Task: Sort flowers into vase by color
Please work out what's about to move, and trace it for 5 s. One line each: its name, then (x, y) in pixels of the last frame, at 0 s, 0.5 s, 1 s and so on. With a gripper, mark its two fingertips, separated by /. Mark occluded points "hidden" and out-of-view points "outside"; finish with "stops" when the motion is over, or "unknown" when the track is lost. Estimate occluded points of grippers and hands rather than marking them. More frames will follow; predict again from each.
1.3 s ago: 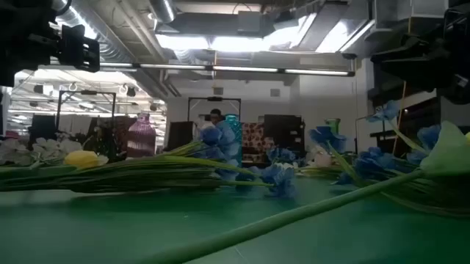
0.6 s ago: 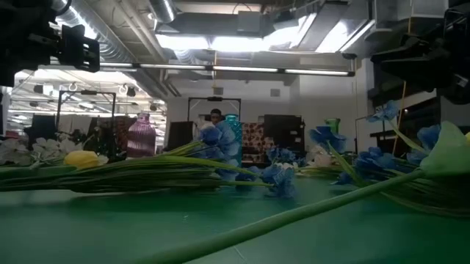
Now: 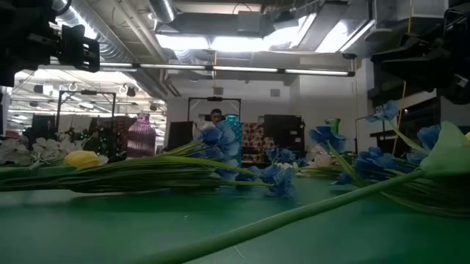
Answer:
robot's left gripper: (80, 28)/(39, 12) (81, 29)/(42, 13) (78, 18)/outside outside (124, 22)/(113, 1) (144, 43)/(141, 22) (150, 96)/(157, 79) (145, 133)/(156, 120) (102, 89)/(109, 71) (56, 105)/(79, 93) (33, 121)/(22, 111)
robot's right gripper: (385, 62)/(376, 55) (385, 62)/(376, 55) (382, 62)/(375, 52) (378, 67)/(375, 51) (389, 30)/(381, 26) (392, 23)/(382, 25) (392, 24)/(381, 26) (392, 26)/(381, 28) (391, 27)/(381, 29) (391, 35)/(380, 36) (390, 39)/(379, 40)

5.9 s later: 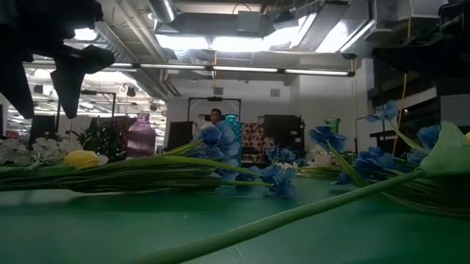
white flower bunch: (40, 154) (40, 154) (40, 154) (36, 155) (30, 156) (23, 157) (45, 139) (77, 106) (109, 56) (127, 26) (129, 33)
robot's left gripper: (70, 117)/(29, 117) (62, 148)/(18, 152) (64, 161)/(19, 166) (58, 163)/(33, 165) (48, 164)/(44, 164) (53, 158)/(52, 158) (77, 121)/(76, 121) (103, 90)/(102, 90) (143, 45)/(142, 45) (145, 49)/(145, 49) (136, 60)/(136, 60)

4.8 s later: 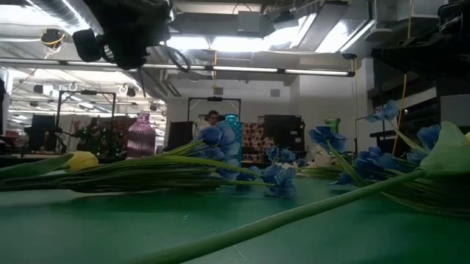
white flower bunch: (130, 31) (127, 37) (123, 43) (125, 43) stops
robot's left gripper: (138, 58)/(138, 58) (138, 60)/(138, 60) (131, 71)/(131, 71) (134, 71)/(134, 71) stops
robot's right gripper: (386, 46)/(376, 46) (386, 47)/(376, 47) (386, 47)/(376, 47) (386, 47)/(376, 47) (385, 50)/(375, 49) (385, 52)/(375, 52) (385, 55)/(375, 54) (385, 55)/(375, 55) stops

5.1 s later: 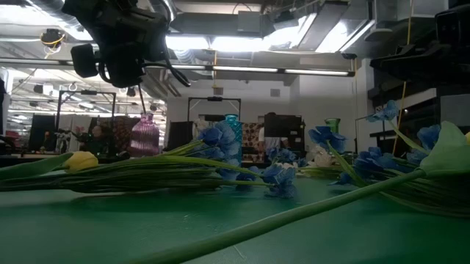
white flower bunch: (125, 46) (125, 47) (114, 53) (106, 57) (105, 57) (107, 57) (110, 56) (113, 55) (115, 54) (110, 55) (105, 56)
robot's left gripper: (137, 73)/(137, 73) (137, 74)/(137, 74) (129, 85)/(129, 85) (131, 83)/(131, 83) (131, 83)/(131, 83) (130, 83)/(130, 83) (134, 80)/(134, 80) (139, 87)/(139, 87) (139, 92)/(138, 92) (141, 93)/(135, 94) (145, 93)/(131, 94)

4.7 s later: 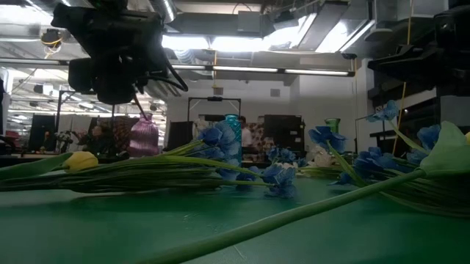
white flower bunch: (107, 56) (104, 56) (97, 57) stops
robot's left gripper: (143, 93)/(134, 94) (146, 92)/(131, 94) (145, 87)/(130, 91) (143, 97)/(127, 100) (150, 103)/(133, 108) (182, 67)/(175, 83) (168, 53)/(181, 47) (127, 98)/(131, 96) (127, 100)/(128, 100) (135, 85)/(135, 85) (141, 81)/(141, 81)

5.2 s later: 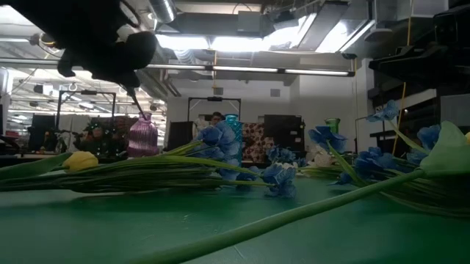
white flower bunch: (97, 57) (97, 57) (97, 57) (97, 57) (97, 57) (97, 57) (97, 57) (105, 57) (147, 74) (152, 79) (154, 81)
robot's left gripper: (138, 85)/(138, 85) (112, 102)/(112, 102) (120, 95)/(120, 95) (125, 92)/(125, 92) (128, 91)/(128, 91) (138, 84)/(138, 84) (128, 104)/(128, 104) (124, 100)/(124, 100) (143, 90)/(143, 90) (126, 110)/(126, 110) (110, 117)/(112, 118)

